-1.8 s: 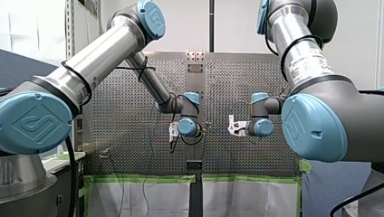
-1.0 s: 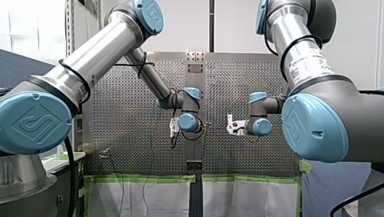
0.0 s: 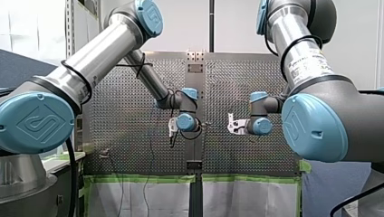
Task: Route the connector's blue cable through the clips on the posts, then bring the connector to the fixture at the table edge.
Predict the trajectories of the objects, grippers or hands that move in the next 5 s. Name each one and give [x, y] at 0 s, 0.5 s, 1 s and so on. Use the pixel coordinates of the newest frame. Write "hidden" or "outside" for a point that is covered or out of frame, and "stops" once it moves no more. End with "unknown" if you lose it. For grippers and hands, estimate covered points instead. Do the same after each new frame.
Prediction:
robot's left gripper: [197, 126] [197, 125] [198, 127] [198, 125] [198, 125] [197, 126] [202, 126] [202, 126] [206, 127] stops

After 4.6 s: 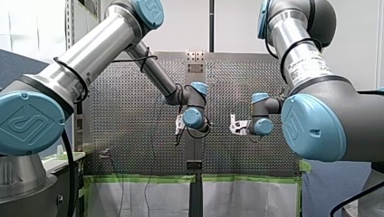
blue cable with connector: [154, 144] [154, 144] [154, 144] [154, 144] [154, 144] [154, 144] [155, 144] [157, 143] [160, 141] [164, 139] [167, 137]
robot's left gripper: [206, 126] [206, 125] [204, 119] [198, 110] [192, 101] [187, 95] [181, 99] [175, 113] [171, 120] stops
robot's right gripper: [242, 127] [242, 128] [242, 128] [241, 128] [242, 129] [243, 129] [244, 129] [252, 121] [259, 108] [267, 92] [278, 89]

